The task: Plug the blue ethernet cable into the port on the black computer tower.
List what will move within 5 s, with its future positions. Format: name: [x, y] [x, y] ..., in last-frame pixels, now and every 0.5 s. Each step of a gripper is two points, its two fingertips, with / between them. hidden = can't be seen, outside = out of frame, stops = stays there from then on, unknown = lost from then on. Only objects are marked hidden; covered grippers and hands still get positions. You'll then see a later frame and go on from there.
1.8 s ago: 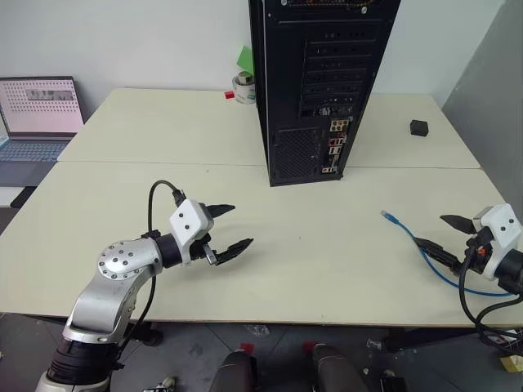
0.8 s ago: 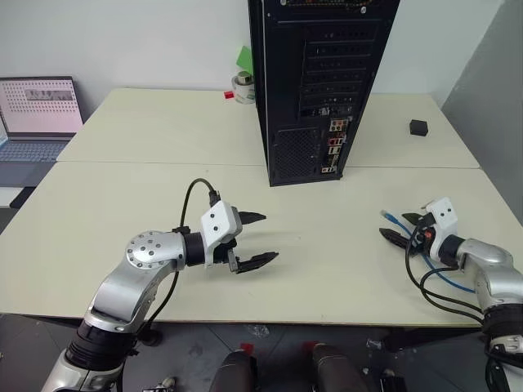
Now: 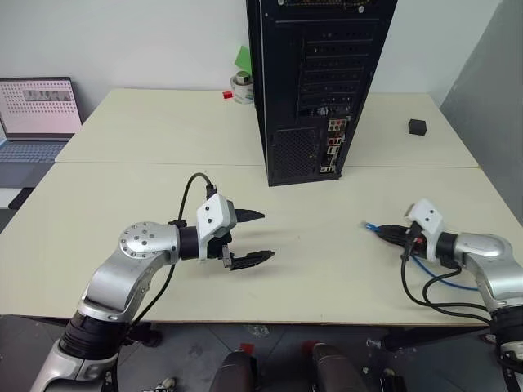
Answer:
blue ethernet cable: [443, 268] [404, 261] [385, 263] [381, 264] [381, 265] [381, 263] [379, 254] [378, 249] stops
left gripper: [265, 216]/[275, 252] [276, 224]/[279, 261] [282, 229]/[284, 263] [284, 233]/[285, 257] [287, 236]/[287, 251] [290, 234]/[288, 243] [289, 218]/[285, 230] [286, 212]/[281, 224] [286, 211]/[281, 222] stops
right gripper: [376, 228]/[374, 232] [317, 230]/[316, 236] [293, 238]/[293, 245] [292, 238]/[291, 249] [296, 229]/[296, 249] [302, 219]/[300, 247] [297, 213]/[290, 238] [289, 213]/[282, 230] [285, 214]/[282, 222] stops

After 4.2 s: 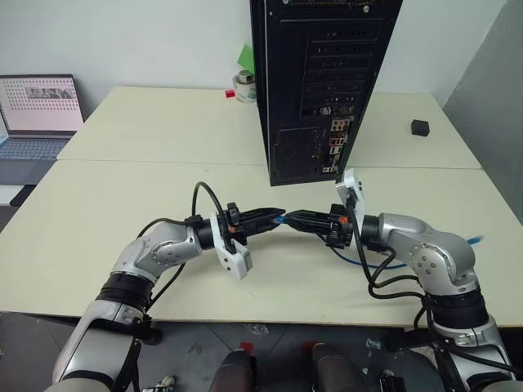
blue ethernet cable: [376, 249] [376, 249] [376, 249] [378, 238] [395, 224] [396, 225] [397, 225] [396, 225] [395, 225] [394, 223] [389, 220]
left gripper: [286, 211]/[281, 221] [286, 209]/[282, 223] [287, 207]/[284, 225] [261, 189]/[273, 213] [269, 161]/[292, 179] stops
right gripper: [284, 215]/[283, 220] [284, 215]/[282, 221] [284, 216]/[282, 221] [306, 180]/[305, 185] [337, 142]/[335, 148] [336, 140]/[334, 146] [337, 142]/[335, 148] [336, 141]/[334, 147] [335, 140]/[333, 146] [334, 140]/[333, 146] [330, 140]/[328, 145]

